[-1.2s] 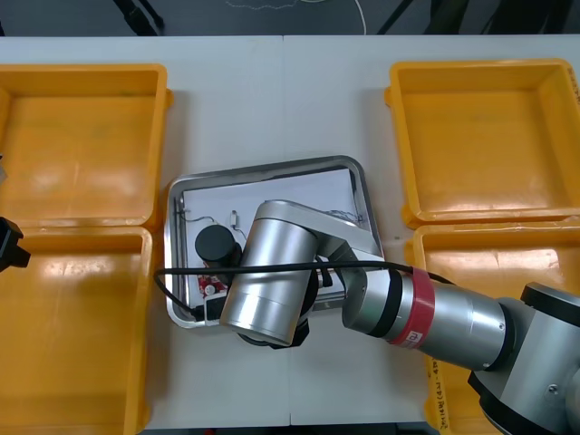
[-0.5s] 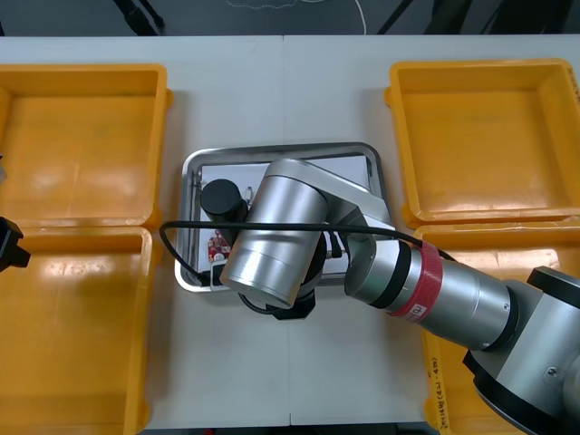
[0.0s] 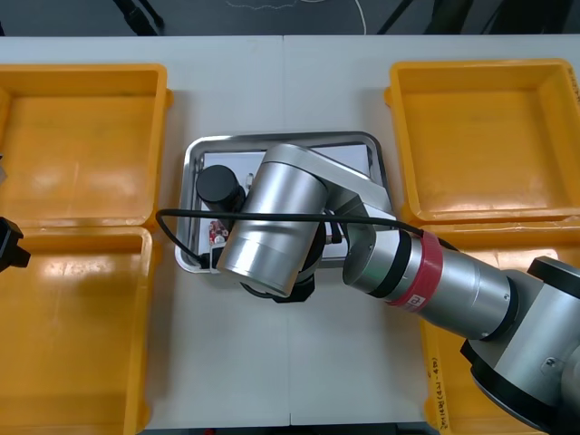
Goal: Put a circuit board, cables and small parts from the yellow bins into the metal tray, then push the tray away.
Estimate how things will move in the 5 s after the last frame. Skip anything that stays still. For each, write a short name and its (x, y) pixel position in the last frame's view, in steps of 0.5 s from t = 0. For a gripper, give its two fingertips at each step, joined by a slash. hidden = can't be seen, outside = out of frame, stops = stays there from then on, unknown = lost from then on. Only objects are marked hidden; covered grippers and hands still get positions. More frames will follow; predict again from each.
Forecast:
metal tray: (285, 200) (287, 186) (288, 174) (288, 161) (286, 143) (287, 127) (285, 115) (285, 106) (286, 100) stops
red circuit board: (236, 234) (237, 218) (239, 205) (240, 191) (241, 173) (242, 156) (241, 145) (241, 136) (243, 128) stops
robot's right gripper: (289, 273)/(288, 264) (289, 254)/(289, 246) (288, 244)/(288, 236) (288, 228)/(288, 220) (286, 210)/(286, 203) (286, 190)/(286, 183) (284, 176)/(284, 170) (284, 169)/(284, 162) (286, 161)/(286, 154) (286, 158)/(286, 151) (286, 165)/(284, 141)

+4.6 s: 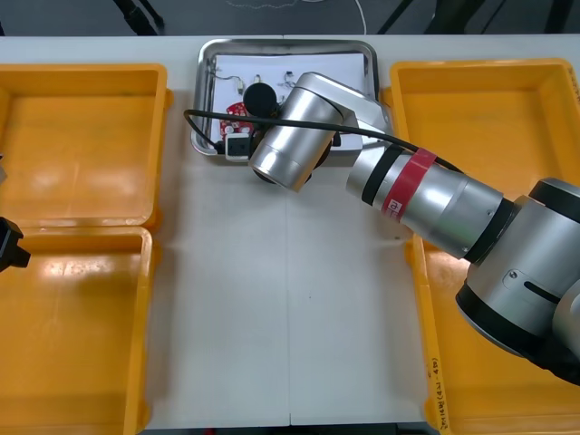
robot's right gripper: (286, 157)/(286, 151) (286, 165)/(284, 140) (298, 152)/(295, 125) (299, 144)/(297, 115) (313, 158)/(314, 128) (322, 174)/(336, 146) (383, 180)/(405, 160) (438, 196)/(464, 182) (474, 224)/(505, 221) (498, 253)/(530, 252) (508, 265)/(541, 265)

